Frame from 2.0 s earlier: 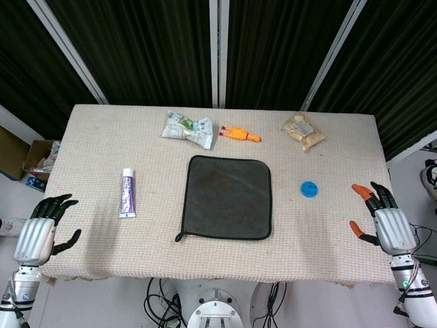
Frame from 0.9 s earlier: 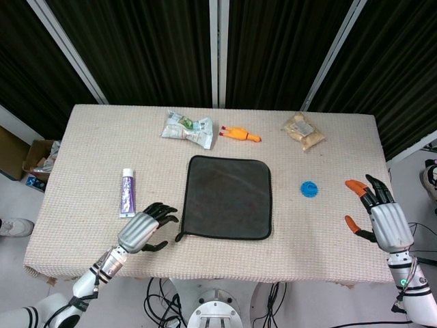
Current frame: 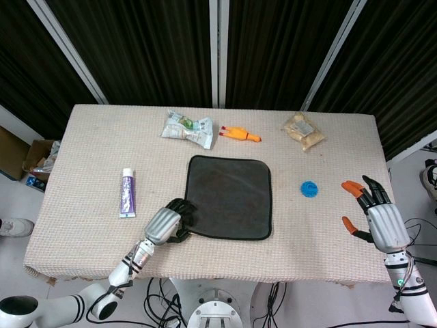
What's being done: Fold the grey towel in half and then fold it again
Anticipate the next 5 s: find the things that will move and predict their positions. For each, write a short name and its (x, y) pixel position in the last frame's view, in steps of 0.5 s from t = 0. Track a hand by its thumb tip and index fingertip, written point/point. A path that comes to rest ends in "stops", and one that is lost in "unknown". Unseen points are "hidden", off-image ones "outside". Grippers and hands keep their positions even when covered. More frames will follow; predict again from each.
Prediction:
grey and green towel: (227, 198) (229, 199) (229, 199) (228, 200) (224, 206) (216, 220) (216, 218) (214, 211) (214, 208) stops
left robot hand: (188, 232)/(193, 223) (193, 232)/(195, 225) (193, 232)/(195, 225) (190, 233)/(192, 226) (181, 239)/(183, 231) (170, 251)/(172, 243) (173, 239)/(172, 232) (173, 217)/(173, 210) (173, 203)/(173, 195) (173, 197)/(173, 189) (166, 195)/(169, 183)
right robot hand: (343, 218)/(342, 184) (319, 230)/(311, 204) (280, 239)/(271, 226) (266, 240)/(259, 234) (262, 247)/(257, 242) (261, 257)/(256, 254) (257, 246)/(251, 242) (255, 224)/(251, 219) (253, 211)/(249, 206) (252, 204)/(249, 199) (251, 201)/(248, 195)

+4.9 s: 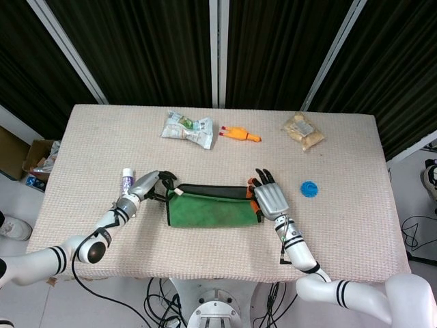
grey and green towel: (214, 206) (215, 206) (215, 206) (215, 206) (215, 206) (215, 206) (216, 206) (234, 202) (230, 203) (223, 202) (217, 204)
left robot hand: (170, 197)/(171, 188) (152, 187)/(157, 163) (129, 199)/(132, 171) (117, 213)/(119, 183) (111, 218)/(113, 188) (107, 219)/(108, 189) (106, 219)/(107, 189) (102, 219)/(104, 189) (98, 220)/(99, 190) (95, 222)/(96, 192) (94, 224)/(94, 194)
right robot hand: (251, 202)/(249, 196) (250, 197)/(247, 191) (256, 194)/(245, 166) (264, 202)/(250, 182) (262, 204)/(250, 193) (255, 204)/(247, 197) (253, 204)/(246, 198) (271, 197)/(263, 191) (244, 199)/(237, 193) (204, 204)/(198, 199) (193, 211)/(186, 206)

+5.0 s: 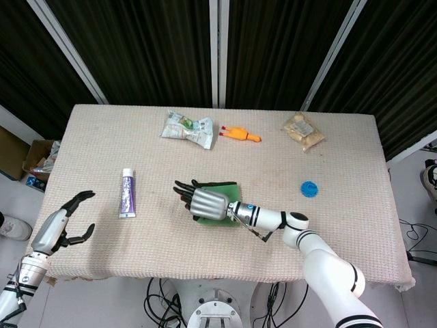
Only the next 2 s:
left robot hand: (94, 224)/(94, 194) (92, 225)/(93, 194) (87, 227)/(86, 194) (79, 228)/(74, 195) (74, 230)/(66, 195)
right robot hand: (193, 211)/(186, 206) (191, 208)/(173, 197) (235, 213)/(220, 193) (311, 224)/(307, 191) (356, 230)/(359, 191)

